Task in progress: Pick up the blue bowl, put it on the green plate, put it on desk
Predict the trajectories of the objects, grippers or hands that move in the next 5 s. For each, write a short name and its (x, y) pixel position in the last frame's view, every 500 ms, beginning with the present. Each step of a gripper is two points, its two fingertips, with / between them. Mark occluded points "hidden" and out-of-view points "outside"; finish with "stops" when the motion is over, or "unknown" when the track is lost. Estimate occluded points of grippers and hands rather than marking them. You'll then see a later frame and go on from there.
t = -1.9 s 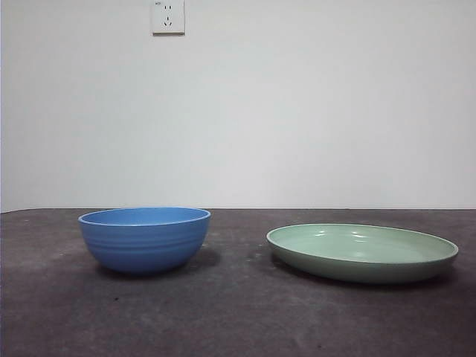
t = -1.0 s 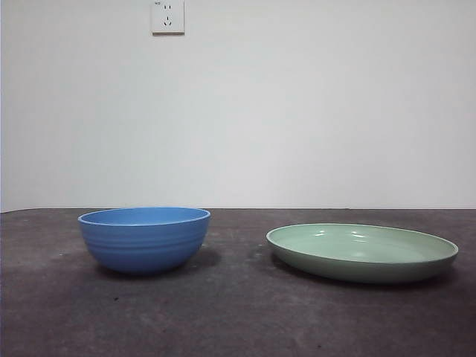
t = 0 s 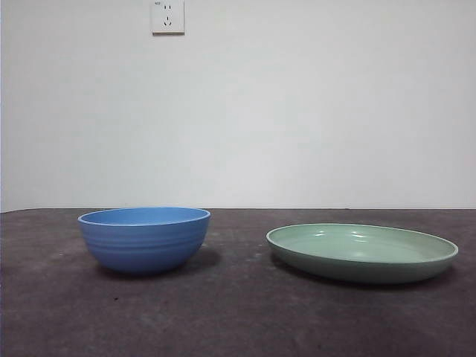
left gripper: outside outside outside outside outside outside (35, 87)/(88, 53) (61, 168)/(116, 154) (69, 214)/(117, 206) (80, 230)/(104, 227) (91, 222)/(101, 222)

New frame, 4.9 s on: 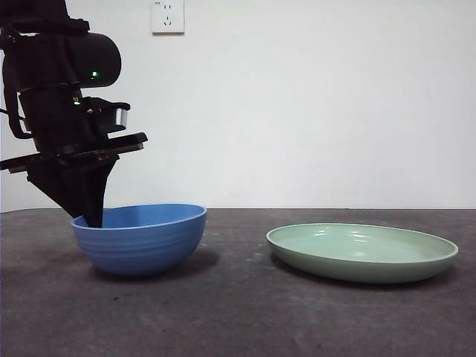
blue bowl: (139, 239) (161, 211) (225, 141) (286, 141) (332, 187) (340, 212) (347, 229) stops
left gripper: (86, 228)/(97, 228) (110, 196)/(118, 196) (172, 133)/(180, 132) (234, 140)/(240, 138) (277, 183)/(283, 181) (285, 206)/(291, 204) (286, 222)/(300, 217) (279, 196)/(306, 187) (264, 95)/(291, 85) outside outside

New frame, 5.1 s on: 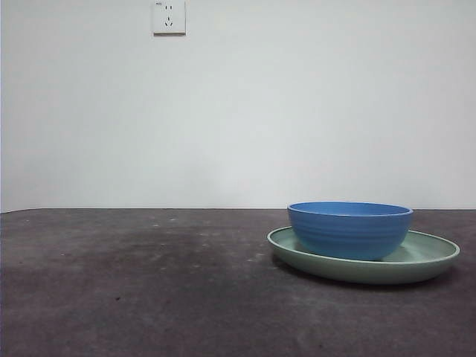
blue bowl: (349, 231) (349, 231) (349, 231) (349, 231) (349, 231) (349, 231) (346, 226) (335, 205) (289, 164) (221, 185) (211, 227)
green plate: (362, 253) (362, 253) (362, 253) (362, 253) (362, 253) (362, 253) (360, 248) (349, 229) (299, 187) (228, 209) (219, 249)
right gripper: outside outside outside outside (449, 157)/(474, 171) (426, 233)/(460, 244) (424, 240)/(436, 245) (416, 219)/(426, 222) (369, 183)/(377, 186) (303, 201)/(311, 204) (290, 235)/(302, 240)

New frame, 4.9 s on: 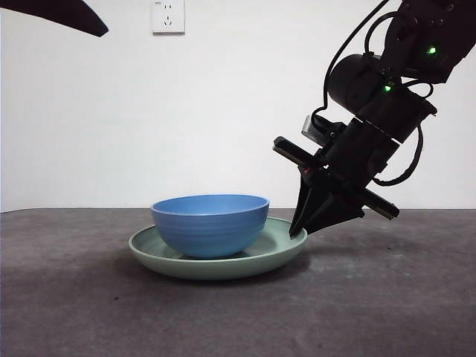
left gripper: (106, 33)/(123, 0) (104, 34)/(121, 0) (104, 34)/(121, 0) (104, 34)/(121, 0) (104, 34)/(121, 0) (106, 30)/(120, 0) (109, 23)/(118, 3) (112, 17)/(117, 9) outside outside outside
right gripper: (292, 236)/(299, 239) (287, 231)/(310, 239) (321, 128)/(342, 138) (357, 15)/(377, 36) (376, 3)/(395, 29) (386, 2)/(401, 27) (389, 4)/(398, 22) (385, 6)/(391, 15) stops

